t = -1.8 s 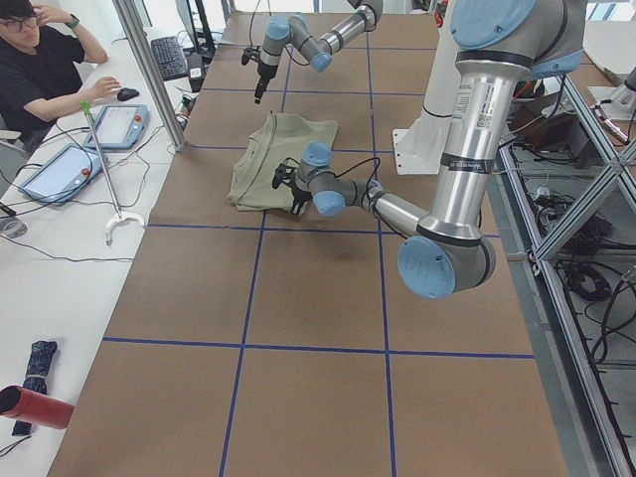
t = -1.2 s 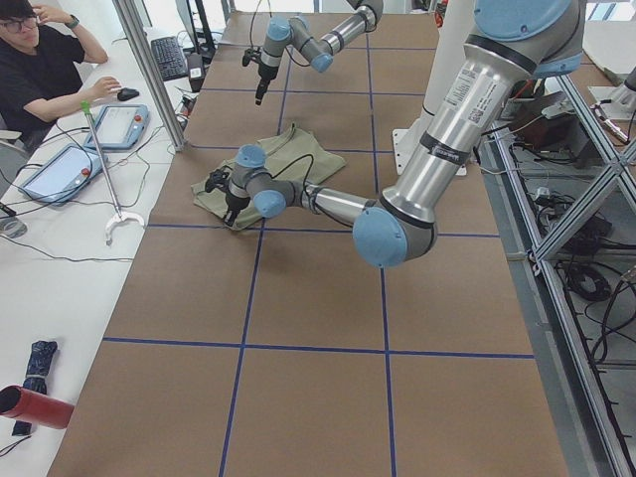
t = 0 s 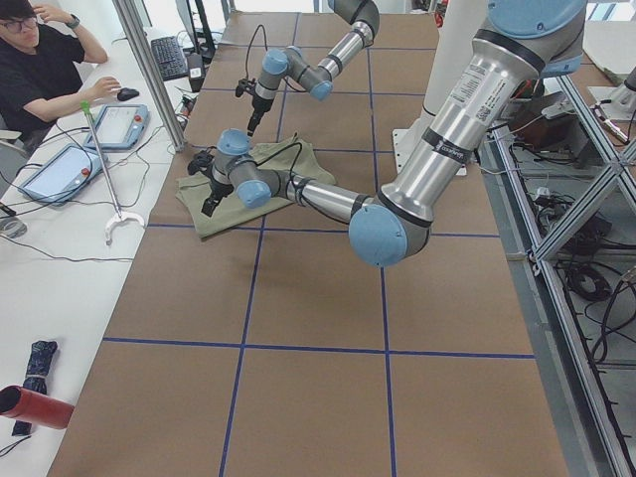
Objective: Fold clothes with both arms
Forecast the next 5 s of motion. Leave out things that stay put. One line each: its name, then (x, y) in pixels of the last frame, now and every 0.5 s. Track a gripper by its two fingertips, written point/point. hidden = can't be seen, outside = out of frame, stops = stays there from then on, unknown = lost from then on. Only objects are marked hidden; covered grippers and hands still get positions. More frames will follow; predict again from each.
olive green shirt: (252, 185) (252, 185) (252, 185) (252, 185) (252, 185) (252, 185) (256, 182) (270, 169) (285, 156) stops
robot's left gripper: (208, 215)/(223, 198) (211, 214)/(226, 197) (212, 214)/(226, 196) (212, 214)/(226, 197) (212, 214)/(226, 197) (212, 215)/(227, 197) (214, 214)/(228, 196) (215, 213)/(229, 195) (215, 212)/(229, 194) (224, 202)/(236, 183) (286, 180)/(290, 158)
robot's right gripper: (250, 134)/(256, 122) (256, 144)/(260, 133) (257, 148)/(261, 138) (257, 148)/(260, 141) (259, 148)/(261, 143) (260, 146)/(260, 145) (279, 134)/(279, 133) (307, 120)/(307, 120) (316, 117)/(317, 116) (312, 117)/(314, 107) (316, 107)/(319, 98)

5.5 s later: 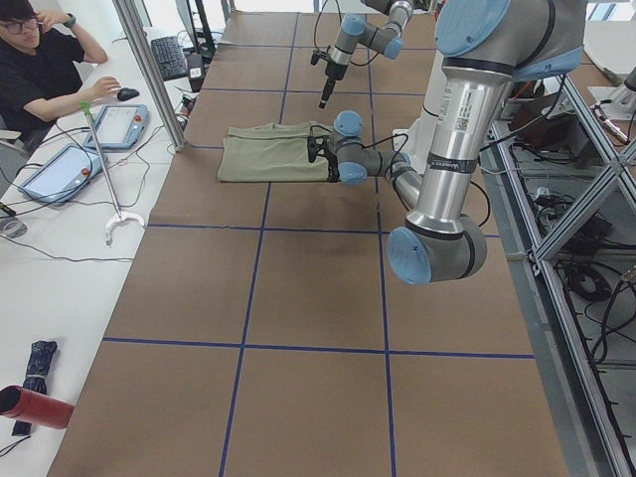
robot's left gripper: (326, 178)/(325, 156) (343, 181)/(340, 162) (350, 182)/(346, 163) (352, 180)/(349, 162) (351, 179)/(348, 164) (352, 181)/(348, 165) (353, 178)/(351, 168) (353, 170)/(353, 169) stops
robot's right gripper: (321, 108)/(324, 100) (321, 109)/(325, 101) (322, 109)/(325, 101) (322, 109)/(325, 101) (322, 109)/(325, 101) (322, 109)/(325, 101) (323, 110)/(326, 102) (325, 113)/(332, 105) (328, 123)/(339, 115) (336, 133)/(347, 123) (338, 136)/(349, 126)

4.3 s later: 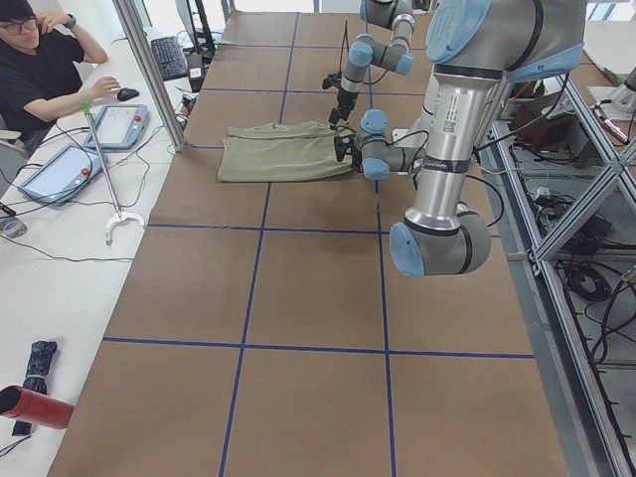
robot's right gripper: (332, 129)/(343, 120) (338, 135)/(348, 126) (339, 137)/(349, 127) (340, 135)/(347, 124) (346, 132)/(343, 118) (350, 132)/(342, 119) (349, 131)/(342, 121) (345, 127)/(345, 126) (342, 123)/(342, 123) (349, 114)/(349, 114) (357, 123)/(357, 117)

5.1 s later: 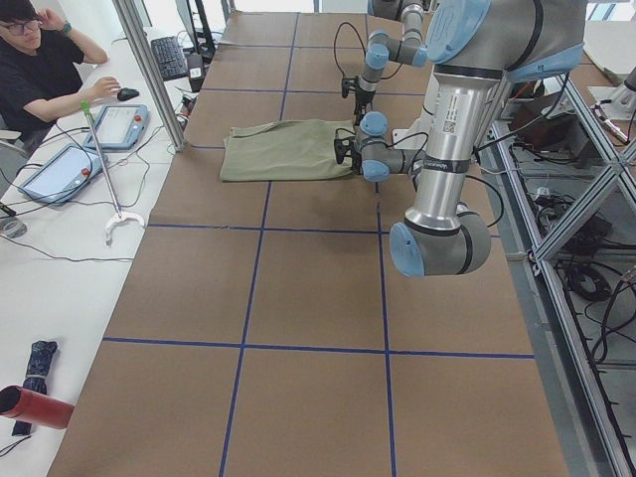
olive green shirt: (290, 151) (290, 151) (290, 151) (290, 151) (290, 151) (290, 151) (290, 151) (293, 151) (299, 152) (305, 153) (307, 153)
robot's left gripper: (353, 169)/(353, 168) (353, 168)/(353, 168) (353, 168)/(353, 167) (353, 167)/(353, 166) (353, 168)/(353, 167) (353, 168)/(353, 167) (353, 168)/(353, 167) (358, 156)/(358, 155) (376, 125)/(376, 124) (347, 135)/(347, 134) (315, 150)/(315, 149)
robot's right gripper: (357, 125)/(356, 116) (344, 123)/(348, 111) (340, 128)/(350, 119) (343, 135)/(354, 127) (345, 137)/(354, 131) (347, 136)/(351, 133) (348, 134)/(348, 134) (352, 121)/(352, 121) (367, 94)/(367, 94) (344, 109)/(344, 109) (310, 125)/(310, 124)

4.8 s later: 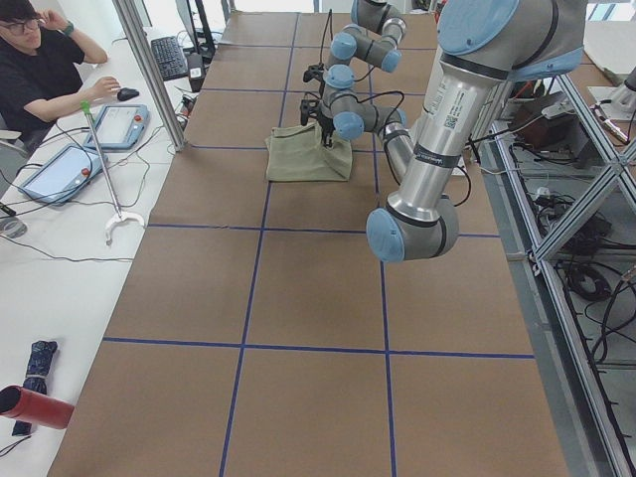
olive green shirt: (309, 153) (304, 152) (300, 152) (295, 151) stops
robot's left gripper: (325, 145)/(325, 144) (304, 158)/(304, 158) (289, 160)/(289, 160) (280, 165)/(280, 164) (275, 169)/(277, 157) (261, 177)/(269, 158) stops
robot's right gripper: (321, 120)/(322, 120) (294, 131)/(295, 130) (281, 129)/(281, 128) (279, 128)/(279, 127) (274, 131)/(279, 125) (281, 139)/(286, 125) (287, 143)/(289, 128) (272, 124)/(271, 107) (264, 110)/(261, 94) (268, 125)/(270, 111) (281, 139)/(286, 128)

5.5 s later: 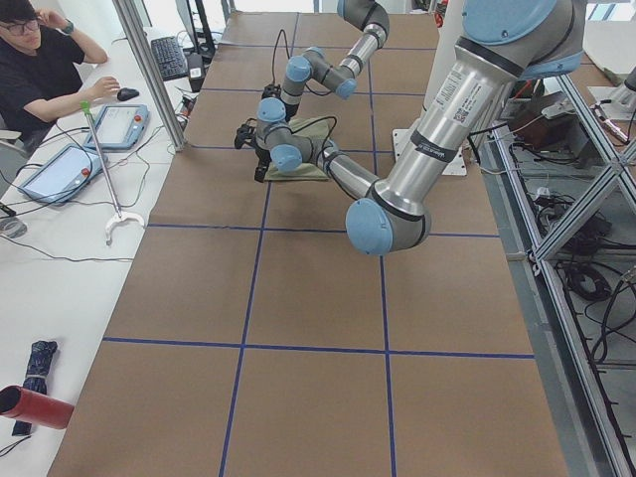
robot's left gripper: (261, 181)/(269, 162) (261, 180)/(269, 161) (261, 181)/(269, 162) (261, 181)/(269, 162) (261, 181)/(269, 162) (261, 179)/(269, 160) (261, 180)/(270, 160) (236, 203)/(253, 185) (231, 279)/(255, 256) (269, 339)/(287, 308) (286, 351)/(300, 315)
robot's right gripper: (278, 137)/(282, 130) (276, 134)/(279, 129) (277, 135)/(280, 131) (275, 131)/(276, 131) (266, 120)/(266, 120) (263, 124)/(266, 119) (255, 105)/(260, 91) (256, 51)/(254, 39) (283, 17)/(279, 8) (311, 11)/(309, 2) (315, 9)/(315, 1)

